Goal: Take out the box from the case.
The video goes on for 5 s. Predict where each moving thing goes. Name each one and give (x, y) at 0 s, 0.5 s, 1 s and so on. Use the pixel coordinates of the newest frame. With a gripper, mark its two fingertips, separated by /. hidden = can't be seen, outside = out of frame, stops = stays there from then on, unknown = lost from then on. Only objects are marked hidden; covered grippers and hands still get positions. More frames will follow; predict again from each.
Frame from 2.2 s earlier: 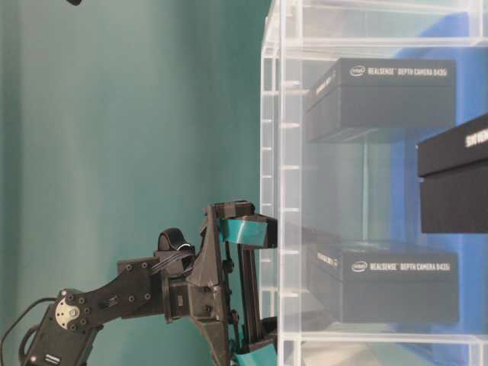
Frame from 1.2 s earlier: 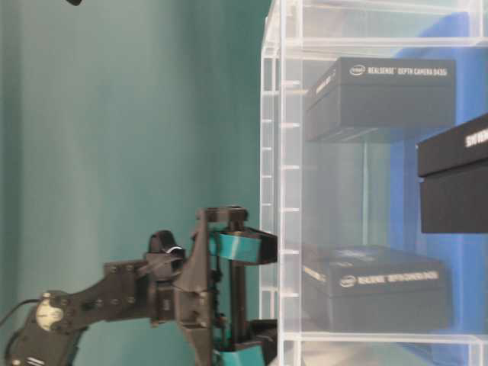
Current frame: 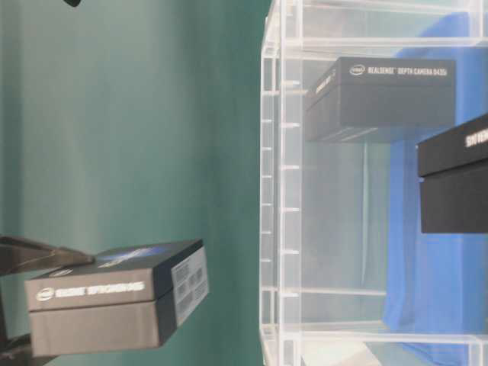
black RealSense camera box: (117, 298) (115, 301) (113, 303) (113, 303) (113, 303) (113, 305) (109, 319) (108, 340) (130, 357) (249, 363) hidden
robot's left gripper: (97, 321)/(89, 263) (90, 328)/(82, 269) (90, 328)/(82, 269) (90, 328)/(82, 269) (90, 328)/(83, 269) (90, 328)/(83, 269) (87, 343)/(80, 276) outside/(36, 327) outside outside outside

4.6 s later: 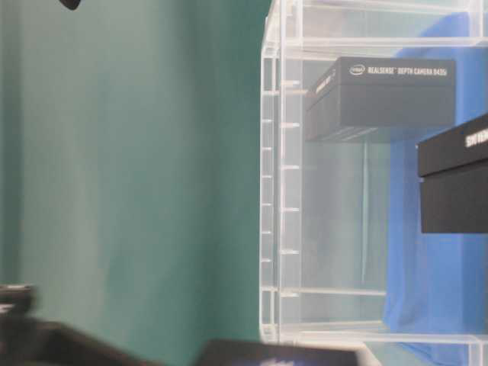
black RealSense camera box: (278, 364) hidden (450, 361) (451, 355) (453, 353) (456, 353) stops

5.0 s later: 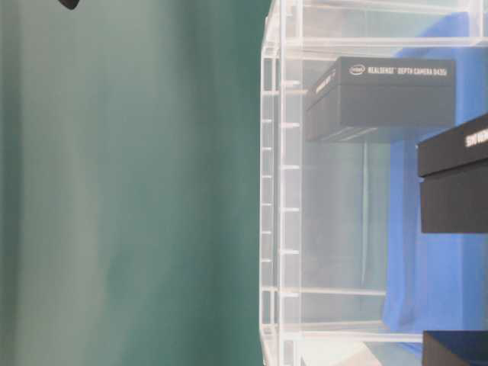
robot's right gripper: outside outside outside outside (236, 21)/outside (243, 134)/(252, 51) (242, 158)/(253, 74) (242, 158)/(252, 74) (242, 158)/(252, 74) (242, 158)/(253, 74) (243, 154)/(252, 70)

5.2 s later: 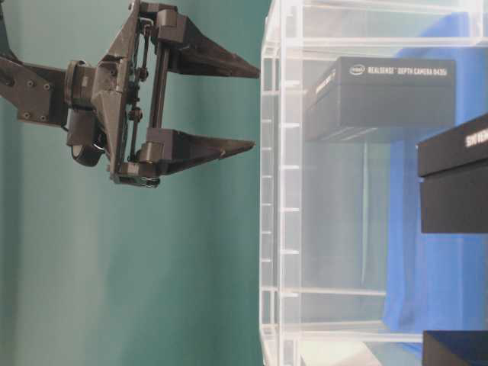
black RealSense camera box: (381, 100) (381, 100) (381, 100) (381, 102) (381, 104) (381, 102) (381, 101) (368, 97) (305, 85) (228, 82) (178, 82)
robot's right gripper: (243, 154)/(252, 70) (260, 147)/(267, 63) (295, 147)/(304, 65) (319, 149)/(329, 67) (333, 156)/(342, 74) (335, 145)/(342, 85) (334, 145)/(341, 84) (325, 135)/(330, 73) (257, 123)/(264, 61) (182, 122)/(191, 60) (138, 121)/(147, 58)

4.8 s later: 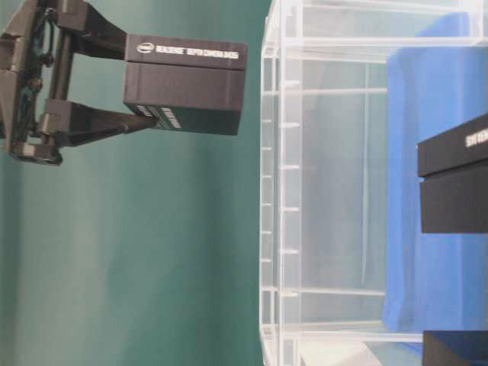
black RealSense camera box: (185, 84) (167, 79) (165, 79) (165, 79) (164, 77) (159, 65) (142, 40) (133, 25) (186, 22) (330, 17) (397, 17)
robot's right gripper: (149, 123)/(158, 60) (132, 118)/(140, 55) (131, 118)/(140, 55) (131, 119)/(139, 55) (131, 117)/(139, 54) (124, 115)/(132, 47) (96, 74)/outside (65, 33)/outside (103, 48)/outside (280, 25)/outside (449, 8)/outside

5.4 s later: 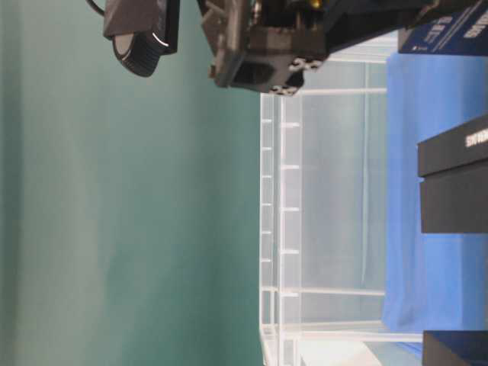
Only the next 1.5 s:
black RealSense camera box: (450, 17) (455, 18) (463, 20) (464, 20)
robot's right gripper: (454, 6)/outside (451, 3)/outside (439, 31)/outside (384, 34)/outside

